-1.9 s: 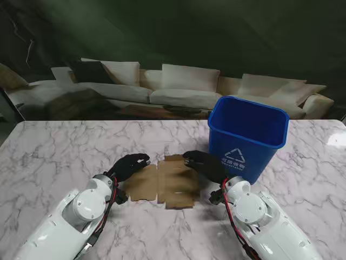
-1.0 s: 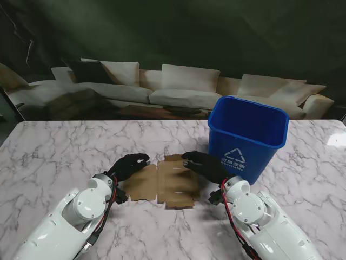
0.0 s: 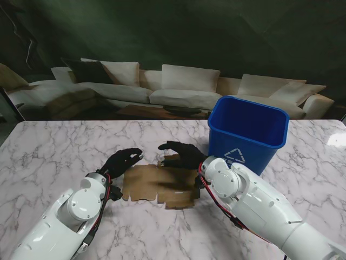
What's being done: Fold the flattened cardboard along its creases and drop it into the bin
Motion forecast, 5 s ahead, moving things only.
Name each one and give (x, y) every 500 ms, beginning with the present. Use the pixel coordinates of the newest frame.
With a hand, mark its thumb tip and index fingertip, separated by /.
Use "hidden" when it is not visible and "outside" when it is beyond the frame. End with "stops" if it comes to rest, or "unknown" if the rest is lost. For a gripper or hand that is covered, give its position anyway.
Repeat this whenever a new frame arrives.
left hand: (142, 157)/(142, 152) (142, 157)/(142, 152) (143, 158)/(143, 153) (144, 158)/(143, 153) (144, 158)/(144, 153) (143, 157)/(143, 152) (143, 157)/(143, 152) (142, 156)/(142, 151) (142, 155)/(141, 151) (142, 154)/(141, 150) (144, 147)/(143, 143)
right hand: (161, 164)/(158, 148) (167, 164)/(167, 146) (169, 165)/(168, 150) (171, 164)/(167, 152) (172, 164)/(163, 157) (179, 170)/(174, 163) (174, 173)/(177, 164) (165, 178)/(166, 164) (161, 198)/(159, 182) (160, 210)/(159, 197) (160, 211)/(159, 198)

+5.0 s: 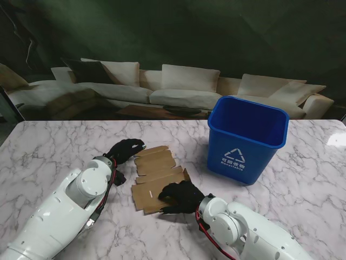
brown flattened cardboard: (159, 181) (159, 181) (159, 180) (158, 180) (158, 180) (158, 181) (158, 181) (158, 181) (158, 183) (158, 187) (158, 188)
left hand: (144, 147)/(143, 143) (151, 147)/(149, 143) (154, 144)/(151, 141) (157, 148)/(154, 145) (159, 148)/(155, 145) (163, 150)/(160, 147) (165, 145)/(164, 142) (166, 146)/(167, 142) (170, 153)/(174, 152) (168, 165)/(173, 165) (168, 168)/(171, 170)

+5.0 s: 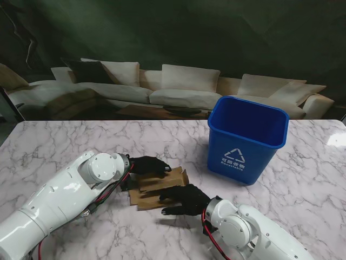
brown flattened cardboard: (158, 188) (158, 188) (157, 187) (157, 186) (155, 183) (154, 182) (151, 184) (150, 186) (150, 186) (149, 183) (146, 175)
left hand: (168, 168)/(171, 170) (167, 168)/(169, 169) (167, 168)/(167, 167) (166, 167)/(166, 164) (165, 162)/(166, 159) (166, 165)/(166, 160) (163, 168)/(160, 161) (156, 173)/(159, 162) (156, 175)/(159, 163) (154, 171)/(158, 159) (149, 163)/(154, 150)
right hand: (162, 212)/(160, 198) (161, 214)/(158, 200) (159, 215)/(156, 202) (158, 216)/(154, 203) (156, 214)/(153, 201) (156, 213)/(153, 201) (156, 213)/(154, 201) (156, 213)/(154, 201) (156, 212)/(154, 200) (157, 211)/(156, 198) (160, 207)/(158, 194)

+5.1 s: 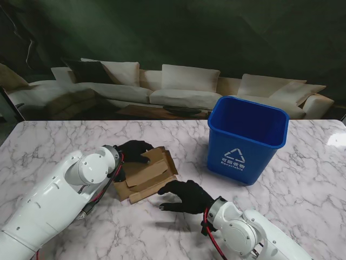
brown flattened cardboard: (145, 173) (148, 156) (154, 155) (156, 156) (158, 157) (160, 159) (164, 156) (169, 148) (192, 101) (237, 77) (245, 90)
left hand: (149, 161)/(153, 149) (147, 145)/(152, 131) (152, 144)/(155, 131) (154, 146)/(156, 132) (155, 147)/(155, 133) (155, 149)/(154, 133) (153, 147)/(153, 133) (149, 145)/(150, 133) (145, 152)/(145, 144) (147, 153)/(147, 146) (148, 154)/(148, 147)
right hand: (160, 207)/(158, 193) (162, 199)/(166, 187) (160, 193)/(169, 172) (157, 179)/(171, 160) (159, 172)/(173, 156) (161, 165)/(175, 153) (164, 157)/(178, 145) (169, 148)/(181, 135) (195, 101)/(207, 87) (237, 77)/(252, 61) (247, 90)/(260, 74)

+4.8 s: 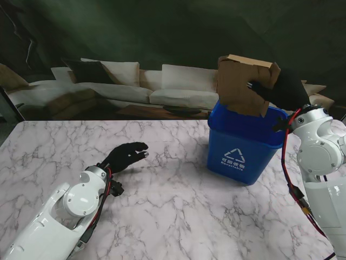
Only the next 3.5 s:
brown flattened cardboard: (247, 85) (243, 100) hidden hidden hidden hidden hidden hidden
left hand: (148, 154)/(148, 147) (148, 155)/(148, 148) (149, 155)/(149, 148) (149, 151)/(149, 144) (151, 147)/(151, 140) (153, 152)/(153, 146) (154, 156)/(154, 153) (154, 159)/(153, 155)
right hand: (248, 84)/(261, 69) (247, 100)/(257, 83) (244, 105)/(247, 85) (229, 94)/(227, 70) (176, 120)/(172, 97) (160, 145)/(158, 129) (171, 160)/(171, 147) (179, 163)/(178, 149)

